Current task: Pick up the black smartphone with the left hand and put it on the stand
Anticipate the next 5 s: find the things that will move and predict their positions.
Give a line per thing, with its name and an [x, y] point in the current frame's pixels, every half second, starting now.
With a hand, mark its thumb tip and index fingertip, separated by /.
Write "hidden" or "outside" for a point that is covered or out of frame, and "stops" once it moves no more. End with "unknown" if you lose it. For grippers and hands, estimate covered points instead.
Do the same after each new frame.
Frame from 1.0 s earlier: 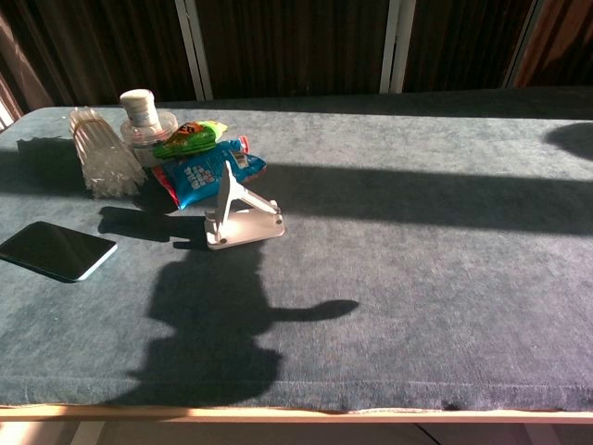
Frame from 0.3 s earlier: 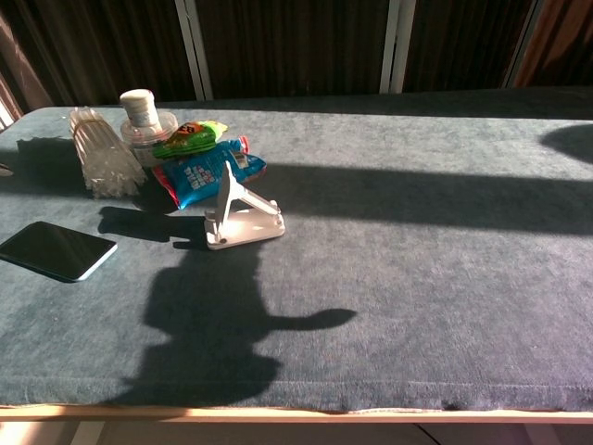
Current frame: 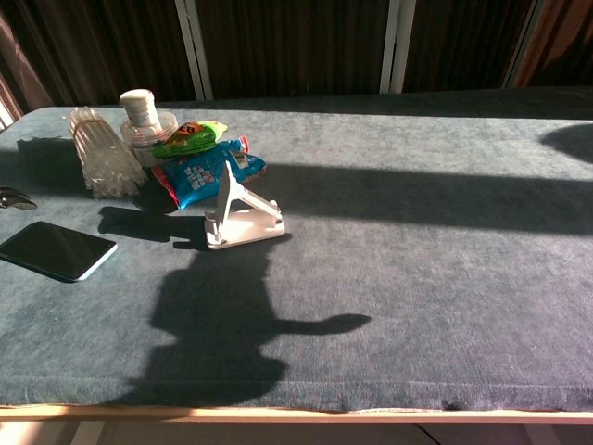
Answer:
black smartphone: [57, 250] [57, 250] [57, 250] [57, 249] [59, 244] [59, 242] [49, 228] [62, 190] [57, 135] [155, 128] [197, 131]
five-fingered robot hand: [0, 261]/[37, 207] [24, 275]/[90, 216] [40, 280]/[102, 222] [58, 275]/[113, 219] [71, 272]/[112, 224] [73, 269]/[109, 222] [75, 241]/[100, 198] [78, 191]/[82, 145] [60, 118]/[70, 84] [165, 110]/[161, 72] [208, 111]/[198, 80]

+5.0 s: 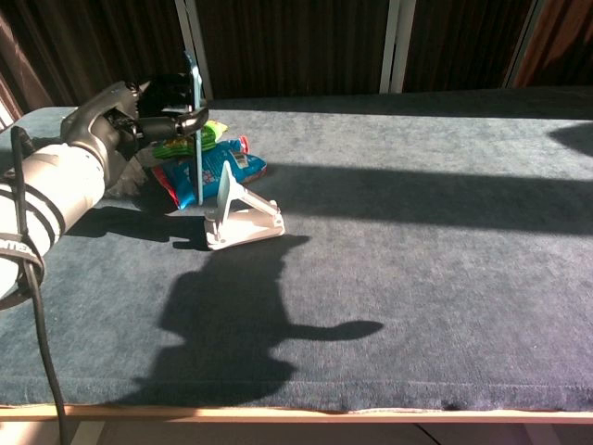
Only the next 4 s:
black smartphone: [197, 131] [205, 137] [213, 146] [217, 158] [221, 167] [224, 172] [227, 175] [229, 176] [232, 177]
five-fingered robot hand: [208, 111]/[198, 80] [212, 113]/[200, 85] [221, 126]/[208, 97] [225, 141]/[215, 111] [229, 152]/[223, 121] [233, 157]/[228, 127] [237, 163]/[232, 131] [240, 162]/[231, 126] [242, 164]/[220, 116]

